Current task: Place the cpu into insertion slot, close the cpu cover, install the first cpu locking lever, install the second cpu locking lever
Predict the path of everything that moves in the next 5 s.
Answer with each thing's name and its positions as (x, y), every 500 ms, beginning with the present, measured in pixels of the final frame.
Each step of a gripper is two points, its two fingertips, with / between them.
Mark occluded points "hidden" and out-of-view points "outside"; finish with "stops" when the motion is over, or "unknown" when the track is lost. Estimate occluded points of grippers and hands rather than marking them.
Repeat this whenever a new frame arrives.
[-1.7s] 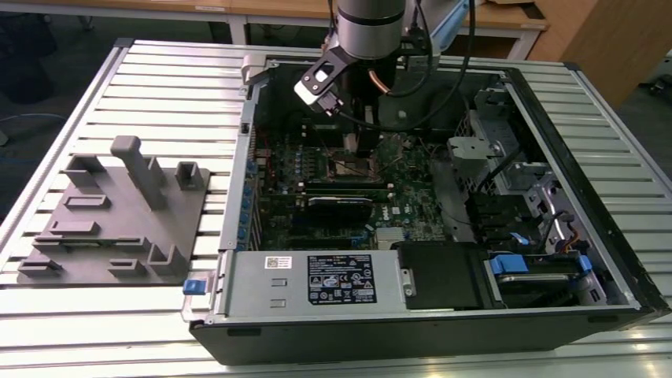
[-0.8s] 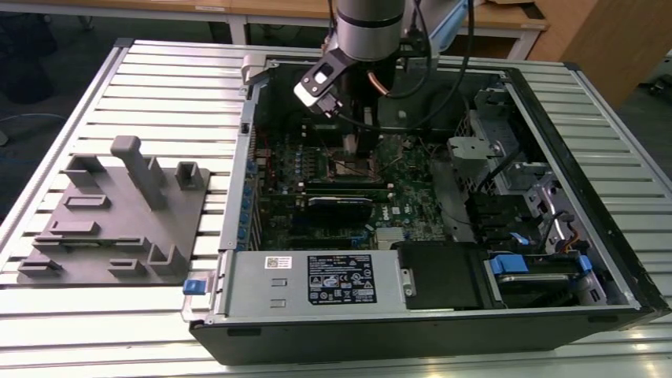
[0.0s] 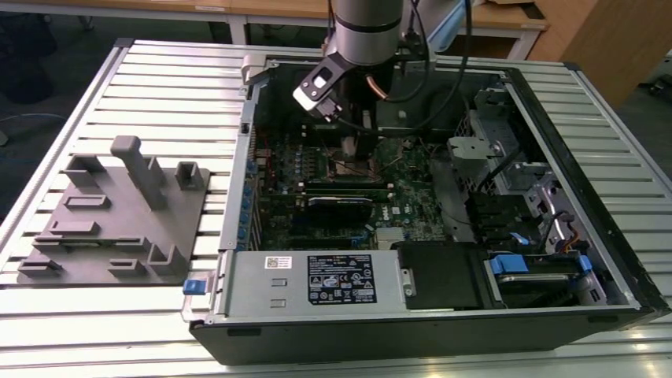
silver CPU chip: (356, 147) (355, 150) (355, 152) (355, 154) (354, 156) (353, 157) (353, 159) stops
gripper: (360, 161)/(357, 141) (359, 164)/(356, 144) (358, 167)/(355, 147) (357, 167)/(354, 147) (356, 169)/(353, 149) (355, 171)/(353, 151) stops

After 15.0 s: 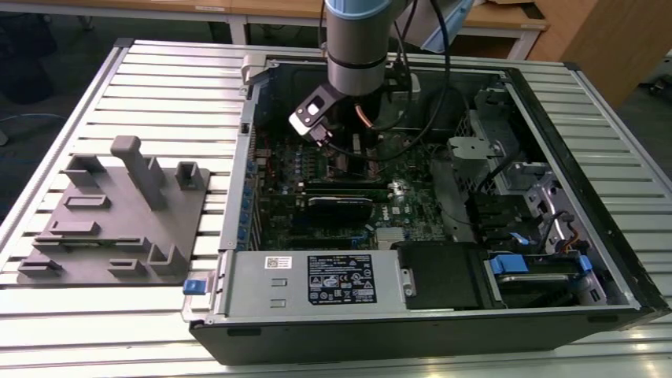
gripper: (352, 178)/(350, 155) (353, 173)/(351, 150) (353, 172)/(351, 149) (353, 172)/(351, 149) (353, 172)/(351, 149) (353, 169)/(352, 153) (353, 165)/(352, 157) stops

